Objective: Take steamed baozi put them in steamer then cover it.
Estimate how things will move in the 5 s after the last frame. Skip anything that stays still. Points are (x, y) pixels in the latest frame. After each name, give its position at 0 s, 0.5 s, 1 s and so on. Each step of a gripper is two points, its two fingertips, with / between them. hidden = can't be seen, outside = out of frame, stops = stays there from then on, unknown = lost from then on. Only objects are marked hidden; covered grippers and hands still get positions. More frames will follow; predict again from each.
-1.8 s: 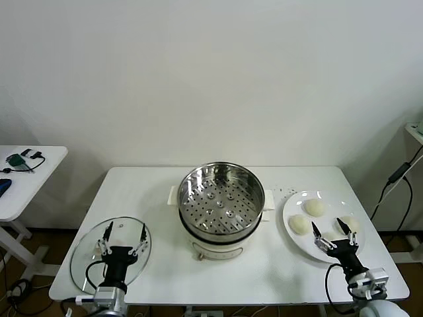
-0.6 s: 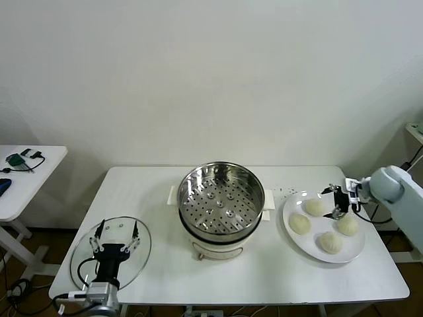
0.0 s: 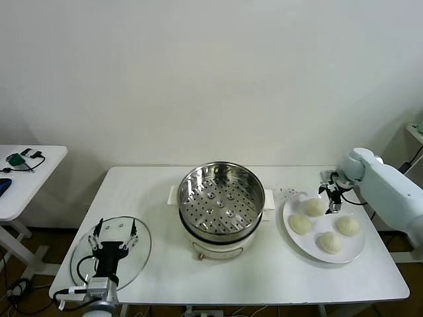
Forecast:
white baozi: (315, 207) (315, 207) (314, 204) (309, 194) (285, 158) (242, 156) (222, 178) (221, 186) stops
robot's left gripper: (101, 219)/(132, 220) (99, 219)/(129, 220) (99, 220)/(130, 220) (97, 222)/(128, 222) (99, 223)/(130, 223) (99, 226)/(130, 227) (99, 229)/(131, 229) (97, 228)/(129, 228) (94, 233)/(126, 233) stops
robot's right gripper: (319, 195)/(325, 215) (314, 197)/(320, 217) (312, 198)/(318, 214) (305, 179)/(315, 194) (266, 143)/(283, 155) (224, 161)/(245, 165) (210, 181)/(230, 181) (210, 189)/(233, 188) (216, 176)/(241, 177) (252, 158)/(272, 176) (293, 185)/(301, 208)

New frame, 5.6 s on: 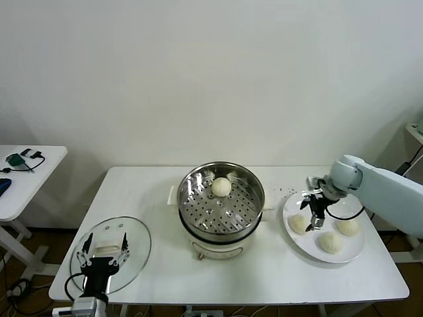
white baozi: (299, 224) (299, 224) (299, 218) (297, 187) (262, 158) (222, 170) (209, 186) (203, 200) (201, 206) stops
robot's right gripper: (303, 211)/(308, 232) (302, 214)/(305, 235) (301, 214)/(304, 231) (297, 174)/(300, 192) (256, 144)/(259, 163) (215, 165)/(219, 184) (204, 189)/(208, 208) (203, 192)/(209, 214) (232, 172)/(242, 194) (289, 183)/(298, 207) (323, 217)/(332, 241)

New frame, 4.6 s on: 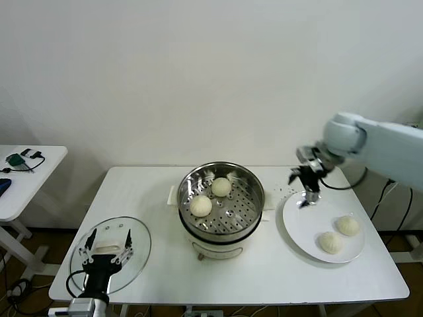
white baozi: (330, 242) (330, 242) (330, 242) (330, 242) (309, 206) (287, 170) (249, 189) (228, 216) (223, 222) stops
robot's left gripper: (95, 230)/(127, 230) (94, 232)/(127, 233) (92, 236)/(125, 236) (93, 237)/(125, 236) (94, 237)/(127, 237) (95, 239)/(128, 239) (93, 241)/(126, 242) (95, 242)/(127, 243) (95, 243)/(128, 244) (96, 242)/(128, 243) (98, 240)/(130, 241)
robot's right gripper: (298, 190)/(307, 214) (327, 221)/(336, 245) (329, 230)/(338, 253) (329, 234)/(336, 252) (313, 202)/(325, 218) (274, 163)/(294, 172) (235, 191)/(257, 193) (215, 218)/(237, 217) (209, 222)/(236, 219) (226, 189)/(253, 193) (281, 171)/(297, 193)

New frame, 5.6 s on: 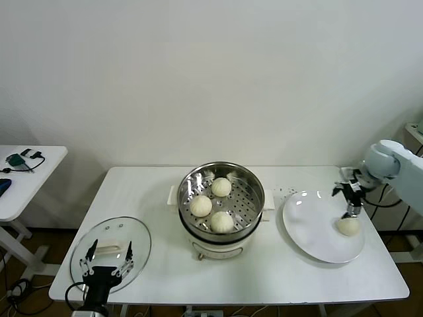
white baozi: (348, 225) (348, 225) (348, 225) (348, 225) (342, 209) (295, 166) (252, 170) (239, 190) (241, 201) stops
robot's left gripper: (96, 241)/(129, 242) (96, 243)/(128, 244) (95, 247)/(127, 248) (94, 247)/(126, 248) (98, 243)/(130, 245) (108, 242)/(139, 245) (112, 241)/(143, 245) (110, 239)/(141, 242) (109, 238)/(140, 242) (108, 236)/(139, 240) (102, 233)/(134, 236)
robot's right gripper: (337, 197)/(345, 219) (351, 210)/(358, 233) (344, 213)/(350, 234) (346, 217)/(351, 233) (339, 199)/(342, 215) (292, 158)/(294, 174) (253, 164)/(254, 180) (239, 183)/(242, 199) (241, 190)/(245, 210) (241, 182)/(244, 203) (248, 155)/(248, 178)

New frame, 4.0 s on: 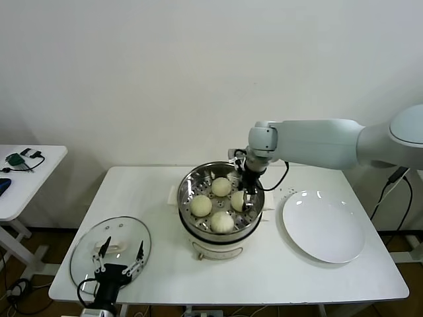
glass lid with white handle: (110, 255) (110, 255) (110, 255) (110, 255) (110, 255) (110, 255) (110, 255) (110, 255) (110, 255) (107, 249) (100, 238)
robot's left gripper: (109, 238)/(140, 242) (108, 236)/(139, 240) (102, 233)/(134, 236) (92, 225)/(125, 229) (88, 215)/(116, 227) (103, 224)/(110, 243) (99, 235)/(104, 253) (101, 230)/(106, 247) (102, 222)/(107, 238) (104, 222)/(108, 230) (103, 222)/(103, 223)
robot's right gripper: (241, 190)/(245, 210) (241, 182)/(244, 203) (248, 155)/(248, 178) (261, 141)/(250, 161) (282, 150)/(263, 164) (312, 173)/(290, 181) (323, 184)/(300, 189) (325, 187)/(302, 194) stops

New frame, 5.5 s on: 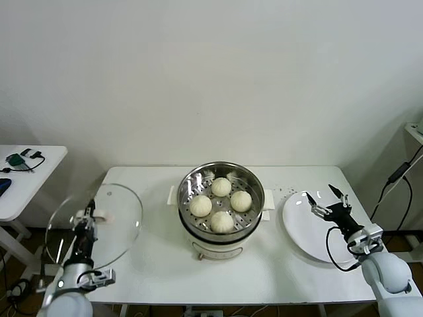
glass lid with white handle: (94, 227) (127, 201) (167, 189) (205, 191) (220, 195) (222, 197) stops
robot's left gripper: (92, 202)/(92, 204) (112, 166)/(113, 168) (163, 160)/(163, 162) (203, 161)/(204, 163) (219, 168)/(220, 169) (221, 170)/(221, 171) (220, 171)/(220, 173) (218, 167)/(218, 175) (210, 166)/(214, 185) (179, 175)/(192, 195) (128, 191)/(155, 204)
robot's right gripper: (329, 185)/(306, 193) (327, 186)/(304, 193) (328, 188)/(305, 195) (333, 193)/(310, 199) (338, 195)/(315, 201) (339, 196)/(315, 202) (340, 196)/(316, 203) (341, 197)/(318, 204) (340, 198)/(317, 205) (340, 197)/(317, 203) (336, 198)/(313, 205)

